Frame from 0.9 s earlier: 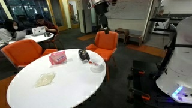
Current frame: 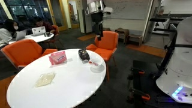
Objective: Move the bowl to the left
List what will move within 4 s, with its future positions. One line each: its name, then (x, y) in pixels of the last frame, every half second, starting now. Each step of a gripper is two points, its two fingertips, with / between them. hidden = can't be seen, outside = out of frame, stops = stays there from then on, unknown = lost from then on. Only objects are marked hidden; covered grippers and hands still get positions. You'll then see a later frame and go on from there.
white bowl: (96, 63) (96, 63) (96, 63) (96, 63) (96, 64) (93, 68) (88, 73) (86, 77) (87, 78)
white marker with red cap: (94, 63) (94, 63) (94, 63) (94, 63) (93, 64) (90, 67) (85, 73) (82, 76) (83, 77)
gripper: (101, 37)/(99, 41) (100, 53)/(98, 59) (99, 59)/(99, 66) (98, 63)/(99, 68) (98, 67)/(98, 68) (95, 69)/(95, 70) (90, 76)/(90, 77) (90, 79)/(91, 80) (93, 80)/(97, 85)

